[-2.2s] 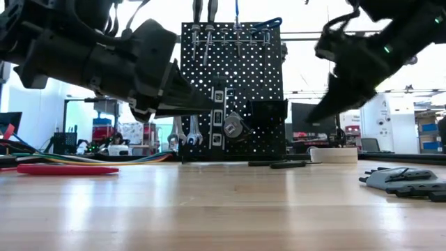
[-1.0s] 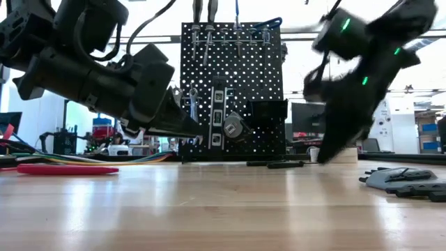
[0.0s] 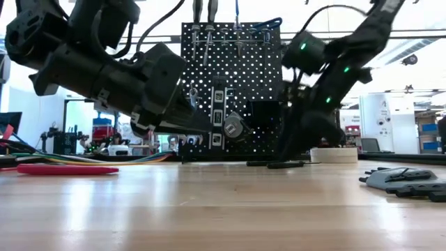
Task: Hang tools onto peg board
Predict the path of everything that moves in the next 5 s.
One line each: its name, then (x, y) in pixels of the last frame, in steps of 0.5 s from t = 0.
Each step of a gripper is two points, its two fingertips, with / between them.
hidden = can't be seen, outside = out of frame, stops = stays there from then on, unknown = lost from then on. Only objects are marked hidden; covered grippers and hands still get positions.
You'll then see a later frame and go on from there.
black pliers: (282, 164) (305, 165) (310, 129) (303, 72) (297, 73) (288, 98) (286, 104) (292, 98) (277, 83) (252, 52) (260, 30)
robot's left gripper: (205, 130)/(210, 127) (200, 138)/(206, 135) (201, 138)/(206, 134) (228, 100)/(232, 100) (233, 82)/(233, 68) (252, 97)/(250, 69) (261, 109)/(262, 87) (263, 98)/(263, 95) (250, 95)/(250, 93) (229, 69)/(229, 67) (244, 50)/(244, 48)
robot's right gripper: (282, 159)/(276, 154) (287, 180)/(283, 179) (308, 159)/(306, 158) (285, 37)/(281, 39) (312, 56)/(305, 55) (307, 117)/(299, 114) (300, 110)/(293, 107) (296, 106)/(296, 106) outside (291, 22)/(292, 36) (278, 20)/(279, 35)

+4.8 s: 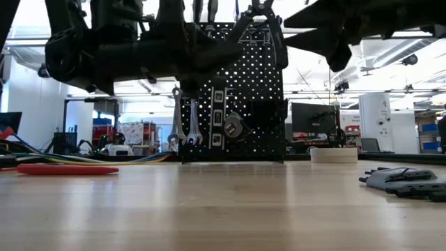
black pliers: (258, 31) (264, 30) (265, 32) (266, 31) (266, 31) (224, 50) (213, 56) (215, 58) (216, 61) (215, 59) (215, 57)
robot's left gripper: (240, 51)/(240, 49) (249, 44)/(249, 42) (247, 49)/(247, 47) (195, 97)/(199, 89) (148, 75)/(151, 68) (159, 69)/(162, 63) (183, 69)/(186, 63) (197, 69)/(199, 66) (184, 65)/(187, 60) (188, 69)/(192, 60) (205, 70)/(208, 64)
robot's right gripper: (285, 26)/(285, 42) (272, 15)/(273, 31) (271, 25)/(271, 27) (264, 29)/(264, 30) (275, 34)/(275, 36) (225, 56)/(225, 57) (217, 53)/(217, 54) (217, 55)/(217, 57) stops

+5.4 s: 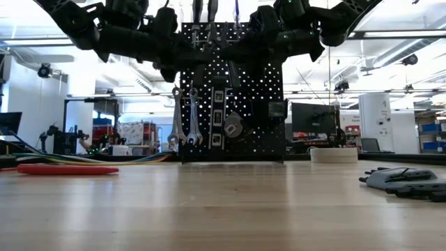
black pliers: (215, 56) (211, 54) (201, 69) (201, 75) (202, 77) (203, 79) (205, 82) (204, 81) (222, 89) stops
robot's left gripper: (209, 62)/(209, 61) (202, 60)/(202, 59) (192, 70)/(193, 69) (192, 75)/(192, 73) (198, 80)/(198, 79) (199, 80)/(199, 79) (197, 81)/(198, 79) (196, 85)/(196, 83) (195, 88)/(197, 83) (190, 76)/(190, 74) (166, 50)/(166, 48)
robot's right gripper: (220, 54)/(220, 56) (222, 40)/(219, 54) (234, 56)/(229, 73) (241, 57)/(236, 70) (241, 57)/(236, 70) (241, 57)/(236, 70) (241, 58)/(237, 70) (241, 58)/(236, 71) (240, 58)/(236, 71) (240, 58)/(237, 71) (255, 27)/(250, 38)

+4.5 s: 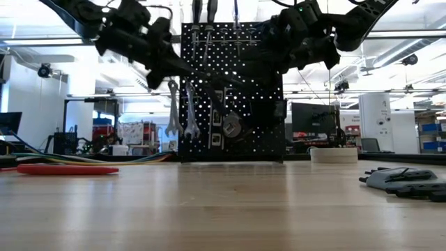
red utility knife: (67, 169) (67, 169) (67, 169) (67, 169) (67, 169) (65, 165) (90, 152) (156, 125) (222, 98) (256, 115) (261, 130)
robot's left gripper: (190, 76)/(190, 74) (166, 50)/(166, 48) (141, 79)/(141, 77) (97, 126)/(95, 120) (72, 168)/(68, 160) (62, 182)/(61, 181) (98, 160)/(98, 160) (189, 90)/(189, 88) (239, 75)/(239, 72) (265, 120)/(266, 117) (264, 124)/(265, 122)
robot's right gripper: (240, 58)/(237, 71) (255, 27)/(250, 38) (259, 50)/(259, 55) (259, 48)/(258, 54) (258, 43)/(257, 55) (258, 44)/(258, 56) (260, 42)/(259, 52) (268, 50)/(266, 58) (259, 55)/(256, 62) (262, 108)/(262, 108) (266, 129)/(266, 129)

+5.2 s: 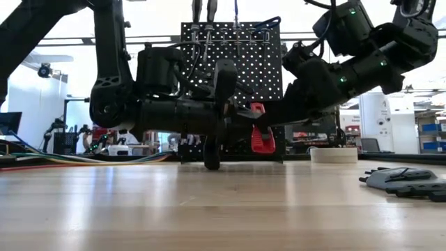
red utility knife: (261, 129) (260, 134) (260, 131) (260, 129) (259, 135) (257, 142) (255, 143) (254, 144) (255, 143) (260, 136) (268, 120)
robot's left gripper: (266, 123)/(267, 120) (265, 127)/(265, 125) (263, 124)/(264, 121) (262, 125)/(263, 122) (264, 125)/(265, 123) (263, 144)/(264, 142) (259, 150)/(261, 148) (258, 150)/(260, 148) (259, 147)/(260, 145) (267, 132)/(268, 130) (277, 111)/(278, 109)
robot's right gripper: (256, 124)/(256, 124) (263, 147)/(263, 147) (277, 178)/(277, 178) (281, 144)/(281, 144) (291, 113)/(292, 117) (264, 145)/(264, 145) (261, 158)/(261, 158) (264, 173)/(264, 173) (266, 167)/(266, 167) (282, 109)/(282, 109) (290, 85)/(291, 98)

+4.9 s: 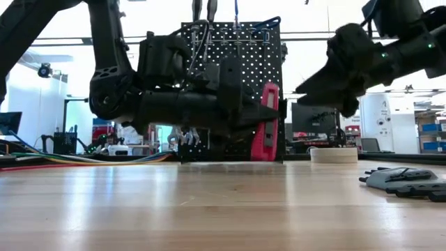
red utility knife: (266, 123) (276, 111) (277, 105) (282, 81) (281, 73) (270, 88) (262, 100) (266, 101) (273, 102) (271, 101) (264, 100)
robot's left gripper: (273, 118)/(274, 116) (285, 102)/(286, 100) (284, 103)/(288, 94) (266, 119)/(267, 107) (228, 116)/(229, 104) (214, 110)/(215, 99) (211, 109)/(212, 99) stops
robot's right gripper: (296, 90)/(298, 100) (266, 91)/(267, 102) (267, 89)/(267, 91) (272, 69)/(272, 69) (271, 49)/(271, 47) (261, 74)/(261, 73) (252, 100)/(252, 93) (259, 69)/(260, 62) (276, 67)/(280, 62) (299, 90)/(300, 90) (277, 80)/(277, 80)

